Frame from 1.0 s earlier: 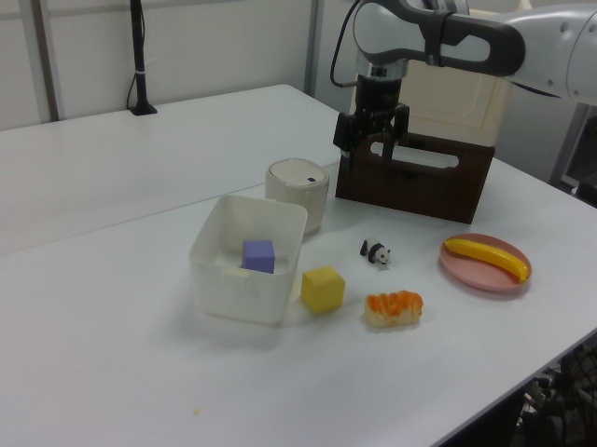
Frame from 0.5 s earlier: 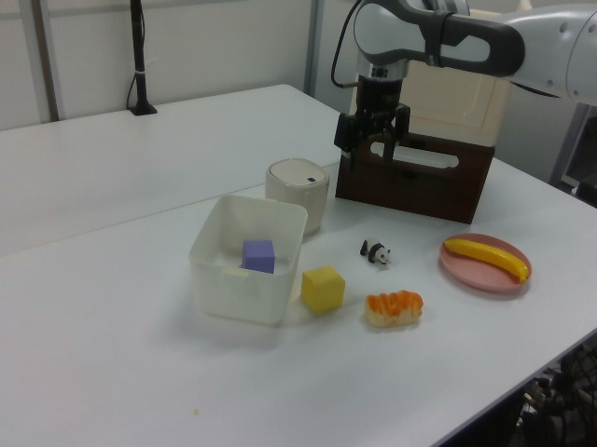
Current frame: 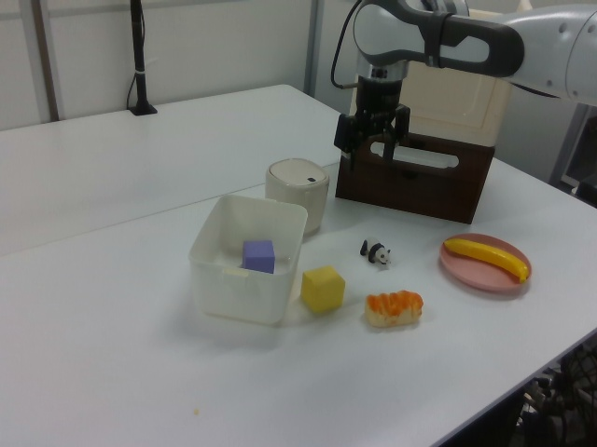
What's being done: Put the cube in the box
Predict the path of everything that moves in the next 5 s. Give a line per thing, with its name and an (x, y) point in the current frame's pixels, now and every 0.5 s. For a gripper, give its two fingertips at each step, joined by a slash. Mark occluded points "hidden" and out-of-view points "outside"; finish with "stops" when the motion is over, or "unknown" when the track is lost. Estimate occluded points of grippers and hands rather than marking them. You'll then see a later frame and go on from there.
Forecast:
gripper: (386, 160)/(350, 169) (386, 174)/(353, 185) (370, 230)/(342, 244) (340, 272)/(310, 286) (338, 272)/(307, 285) (346, 267)/(316, 277) (347, 271)/(316, 279) (342, 279)/(315, 287) (340, 279)/(324, 285) (346, 276)/(323, 285) (350, 274)/(320, 284)

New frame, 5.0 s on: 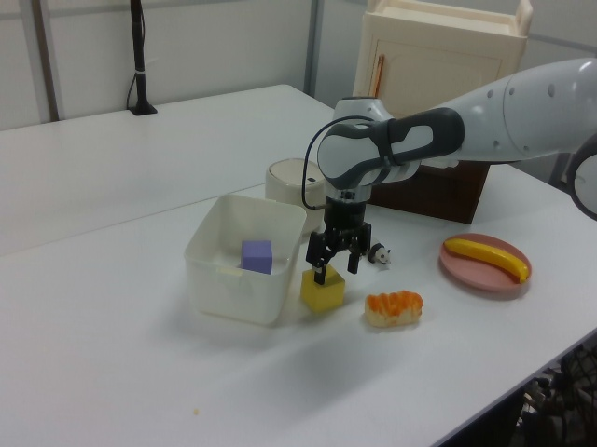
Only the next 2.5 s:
yellow cube: (323, 289) (324, 288) (332, 275) (302, 211) (249, 238) (228, 266)
gripper: (351, 273)/(320, 283) (333, 284)/(301, 294) (340, 282)/(321, 289) (316, 199)/(296, 200) (276, 213)/(242, 215) (319, 204)/(285, 213)

